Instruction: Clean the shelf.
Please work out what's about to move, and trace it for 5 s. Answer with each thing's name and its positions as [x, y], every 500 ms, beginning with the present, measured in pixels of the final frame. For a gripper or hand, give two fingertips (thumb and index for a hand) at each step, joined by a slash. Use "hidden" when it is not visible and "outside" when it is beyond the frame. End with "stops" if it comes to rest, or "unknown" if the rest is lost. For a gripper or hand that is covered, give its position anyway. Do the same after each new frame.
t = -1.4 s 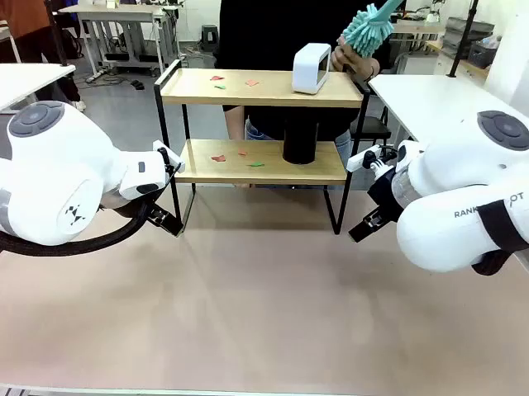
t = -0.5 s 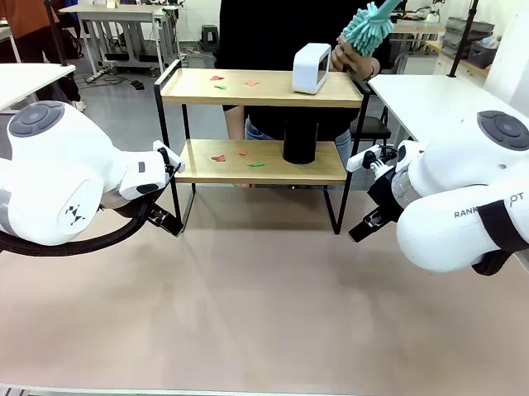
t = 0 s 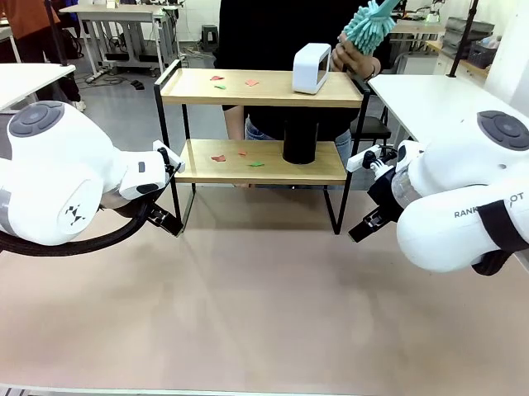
teal microfiber duster: [375, 21] [376, 22] [376, 23] [393, 34] [434, 62] [439, 98] [443, 120] [445, 124] stops
right gripper: [350, 233]/[356, 242] outside outside outside outside outside outside outside outside outside [473, 104]/[460, 154]
hand on the right: [342, 36]/[336, 47] [343, 38]/[338, 46] [345, 39]/[340, 44] [360, 48]/[353, 52] [397, 66]/[385, 72] [413, 88]/[392, 101] [423, 101]/[396, 118] stops

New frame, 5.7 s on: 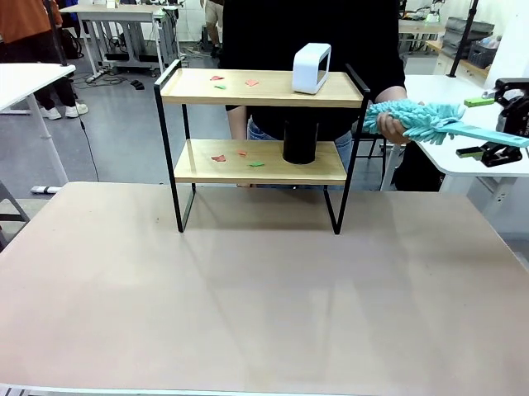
teal microfiber duster: [441, 124] [441, 123] [440, 120] [440, 119] [448, 132] [469, 162] [491, 192] [499, 204] stops
black cylindrical cup: [300, 140] [300, 140] [300, 140] [300, 140] [300, 140] [300, 140] [300, 140] [300, 140] [300, 139] [299, 129] [294, 85]
right gripper: [465, 103]/[457, 153] [458, 104]/[452, 146] [450, 118]/[448, 138] [449, 126]/[448, 134] [449, 126]/[448, 134] outside outside outside outside outside outside
hand on the right: [421, 103]/[394, 120] [420, 103]/[393, 120] [420, 100]/[393, 117] [415, 104]/[389, 119] [400, 118]/[376, 131] [374, 136]/[358, 149] [348, 154]/[341, 168] [325, 143]/[328, 156] [294, 118]/[313, 130] [281, 121]/[305, 137] [282, 75]/[296, 78]
hand on the left: [254, 186]/[247, 196] [253, 186]/[246, 196] [252, 186]/[246, 196] [251, 186]/[245, 196] [246, 185]/[240, 196] [236, 183]/[229, 195] [226, 181]/[219, 194] [225, 181]/[218, 194] [234, 183]/[227, 195] [239, 185]/[232, 195] [234, 184]/[228, 195]

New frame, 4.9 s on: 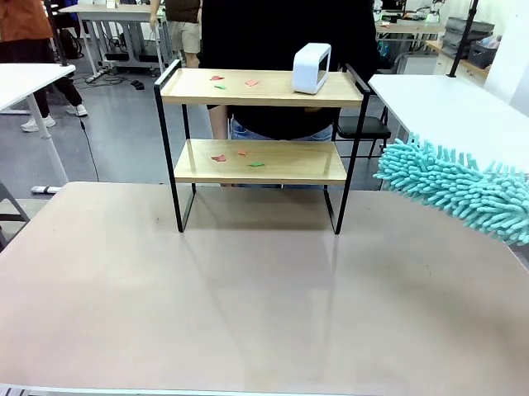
teal microfiber duster: [499, 205] [489, 203] [439, 192] [394, 183] [374, 175] [353, 161] [314, 151] [285, 157] [271, 164] [259, 176] [248, 200]
black cylindrical cup: [296, 101] [287, 37] [285, 39] [286, 38] [303, 28] [315, 26] stops
red paper scrap: [218, 158] [218, 158] [218, 158] [218, 158] [218, 158] [218, 158] [218, 158] [218, 158] [213, 159] [189, 165] [144, 242]
orange paper scrap: [242, 153] [242, 153] [242, 153] [242, 153] [242, 153] [242, 153] [242, 153] [240, 152] [226, 156] [199, 169] [178, 252]
green paper scrap: [257, 164] [257, 164] [257, 164] [257, 164] [257, 164] [257, 164] [257, 164] [251, 164] [238, 168] [220, 199] [228, 252]
right gripper: outside outside outside [427, 215]/[432, 222] [398, 206]/[404, 213] [366, 189]/[372, 196] [322, 176]/[327, 183] [293, 187]/[298, 193] [282, 192]/[287, 198] [279, 205]/[284, 211] [292, 224]/[296, 228]
hand on the right: [283, 89]/[298, 95] [276, 33]/[290, 28] [274, 34]/[287, 29] [276, 33]/[288, 28] [293, 24]/[305, 18] [305, 22]/[317, 16] stops
hand on the left: [236, 184]/[229, 195] [230, 183]/[223, 195] [228, 183]/[222, 195] [230, 183]/[224, 195] [245, 185]/[238, 196] [255, 186]/[249, 196] stops

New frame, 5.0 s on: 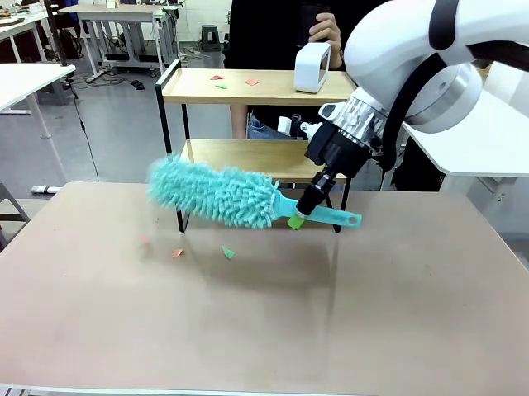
teal microfiber duster: [248, 200] [251, 208] [310, 202] [382, 192] [465, 192] [492, 209] [493, 210] [493, 210] [493, 210] [491, 207] [511, 123]
black cylindrical cup: [313, 26] [314, 28] [311, 40] [308, 54] [299, 114] [303, 136] stops
white digital clock: [312, 68] [312, 68] [312, 68] [312, 68] [312, 68] [312, 68] [312, 68] [312, 59] [308, 15] [272, 19] [268, 21]
right gripper: [292, 224]/[296, 228] [299, 226]/[304, 231] [360, 224]/[366, 230] [433, 221]/[440, 228] [510, 230]/[517, 238] outside outside outside outside outside outside
hand on the right: [303, 22]/[317, 17] [304, 24]/[317, 19] [301, 37]/[314, 34] [297, 54]/[311, 54] [287, 106]/[299, 118] [283, 129]/[311, 148] [312, 61]/[322, 66] [294, 37]/[316, 31] [303, 10]/[312, 10] [269, 13]/[274, 7] [266, 15]/[269, 8]
hand on the left: [253, 186]/[246, 196] [252, 186]/[246, 196] [251, 186]/[245, 196] [251, 186]/[244, 196] [250, 186]/[243, 196] [247, 186]/[241, 196] [245, 186]/[238, 196] [242, 185]/[236, 196] [235, 184]/[228, 196] [225, 181]/[218, 193] [222, 181]/[215, 192]

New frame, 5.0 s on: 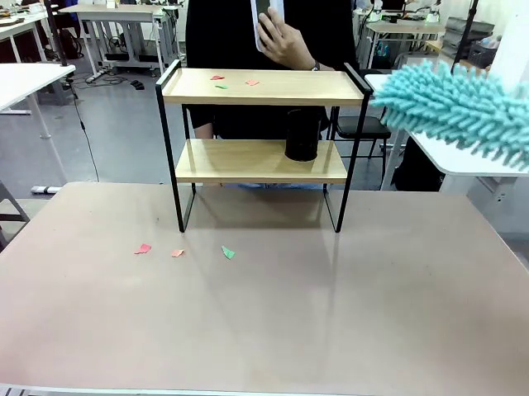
teal microfiber duster: [511, 123] [437, 83] [397, 71] [390, 58] [348, 51] [309, 66] [285, 74] [272, 85] [280, 106] [294, 127] [303, 142]
white digital clock: [268, 21] [279, 5] [295, 1] [314, 0] [320, 1] [321, 1] [321, 1] [320, 1] [318, 1] stops
red paper scrap: [217, 78] [217, 78] [217, 78] [217, 78] [217, 78] [217, 78] [217, 78] [209, 82] [200, 89] hidden [194, 233]
orange paper scrap: [252, 82] [252, 82] [252, 82] [252, 82] [252, 82] [252, 82] [237, 84] [217, 91] [240, 160] [289, 252] [289, 252]
green paper scrap: [220, 87] [220, 87] [220, 87] [220, 87] [220, 87] [220, 87] [220, 87] [215, 87] hidden [277, 260] [292, 302]
right gripper: outside [477, 115]/[481, 128] [417, 99]/[421, 111] [403, 81]/[406, 93] [354, 71]/[358, 82] [313, 86]/[318, 96] [293, 96]/[298, 106] [291, 111]/[298, 121] [317, 133]/[322, 141] [345, 138]/[349, 146] [357, 138]/[361, 145]
hand on the right: [266, 15]/[269, 8] [278, 2]/[282, 0] [295, 0]/[296, 0] [314, 0]/[315, 0] [321, 0]/[321, 0] [322, 0]/[322, 0] [321, 0]/[320, 0] stops
hand on the left: [222, 181]/[215, 192] [222, 181]/[216, 192] [232, 183]/[225, 194] [243, 185]/[237, 196] [248, 186]/[242, 196] stops

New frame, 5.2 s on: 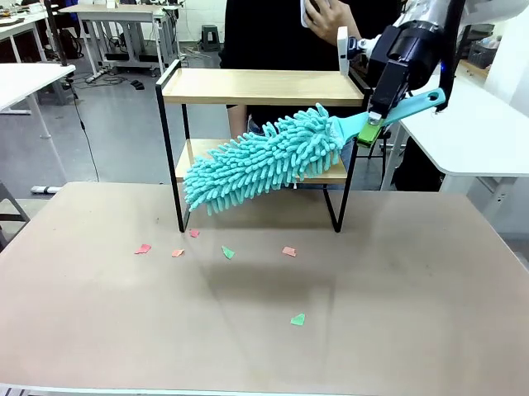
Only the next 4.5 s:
teal microfiber duster: [306, 148] [355, 111] [464, 116] [503, 124] [518, 133] [514, 139] [520, 159] stops
white digital clock: [315, 2] [316, 2] [318, 2] [310, 9] [304, 25] [312, 66] stops
right gripper: [362, 138]/[365, 145] [422, 115]/[424, 124] outside outside outside outside outside outside outside outside
hand on the right: [317, 0]/[317, 0] [317, 0]/[318, 0] [319, 0]/[321, 0] [309, 1]/[311, 3] [299, 9]/[304, 17] [305, 44]/[324, 71] [302, 20]/[333, 14] [312, 9]/[337, 3] [326, 1]/[340, 4] [325, 53]/[324, 62]

